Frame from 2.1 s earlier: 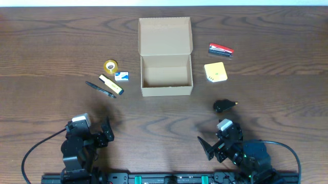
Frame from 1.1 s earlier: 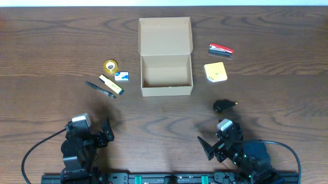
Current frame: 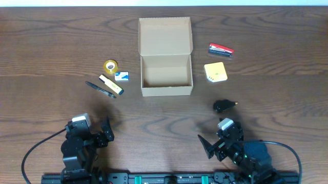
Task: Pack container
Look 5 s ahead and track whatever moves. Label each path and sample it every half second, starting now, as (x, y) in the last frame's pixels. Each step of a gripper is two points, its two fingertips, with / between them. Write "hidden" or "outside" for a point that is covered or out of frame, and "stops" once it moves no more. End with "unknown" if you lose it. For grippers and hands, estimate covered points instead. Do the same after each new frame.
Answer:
robot's right gripper: (199, 137)/(220, 120) (200, 124)/(218, 116) (199, 122)/(212, 118) (202, 101)/(224, 100) (210, 67)/(234, 64) (206, 76)/(227, 70) (207, 70)/(229, 66) (208, 71)/(230, 67) (206, 71)/(228, 68) (205, 71)/(226, 69) (207, 69)/(224, 69)

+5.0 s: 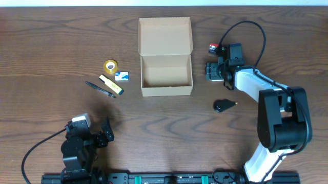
yellow notepad: (216, 72) (201, 52) (160, 42) (157, 53) (154, 65) hidden hidden hidden hidden hidden hidden
robot's right gripper: (207, 69)/(224, 69) (195, 38)/(213, 37) (151, 47)/(171, 39) (149, 63)/(169, 58) (149, 67)/(167, 66) (144, 73)/(163, 72) (147, 73)/(166, 74) (148, 78)/(166, 78) (148, 78)/(166, 78) stops

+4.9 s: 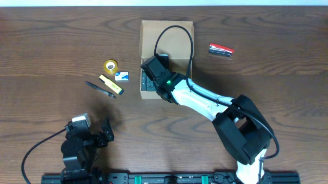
robot's right gripper: (146, 79)/(166, 79) (148, 82)/(167, 81) (150, 68)/(172, 65) (192, 47)/(220, 40) (213, 43)/(237, 27) (214, 38)/(234, 20) (214, 42)/(231, 26) (218, 47)/(233, 32) (213, 57)/(226, 42) (211, 57)/(224, 43) (211, 55)/(224, 41)

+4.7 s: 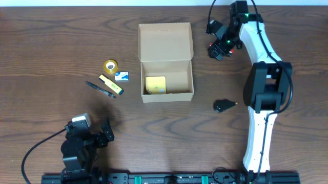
red and black stapler: (221, 50) (221, 50) (221, 50) (220, 50) (216, 44) (196, 25) (171, 53) (156, 71) stops
robot's right gripper: (211, 56)/(224, 41) (212, 55)/(225, 41) (212, 55)/(223, 44) (215, 51)/(220, 47) (213, 49)/(217, 47) (184, 21)/(188, 16) (161, 61)/(162, 56) (153, 77)/(153, 72) (156, 76)/(156, 71) stops

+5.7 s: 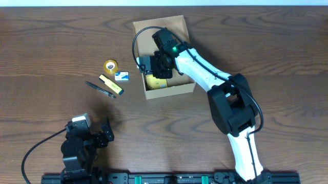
robot's right gripper: (155, 75)/(154, 67) (155, 76)/(154, 66) (150, 66)/(150, 58) (151, 47)/(151, 47) (185, 52)/(185, 52) (191, 61)/(202, 61) (185, 63)/(199, 63) (187, 68)/(193, 68) (191, 69)/(191, 69) (192, 76)/(192, 76) (180, 79)/(200, 79)

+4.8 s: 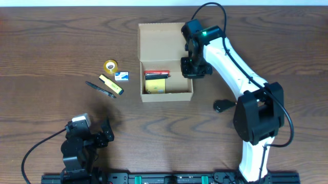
robot's left gripper: (84, 122)/(108, 118) (84, 122)/(108, 118) (84, 122)/(108, 118) (84, 122)/(108, 118) (84, 122)/(108, 118) (84, 122)/(108, 118) (84, 122)/(108, 118) (90, 123)/(111, 117) (94, 112)/(114, 108) (74, 73)/(101, 70) (84, 49)/(110, 49)
robot's right gripper: (190, 78)/(192, 78) (176, 73)/(200, 74) (178, 47)/(206, 46) (199, 37)/(224, 18) (211, 49)/(229, 27) (197, 50)/(213, 28) (164, 62)/(179, 37) (181, 62)/(199, 39) (188, 63)/(207, 42) (199, 67)/(220, 45) (198, 87)/(217, 67)

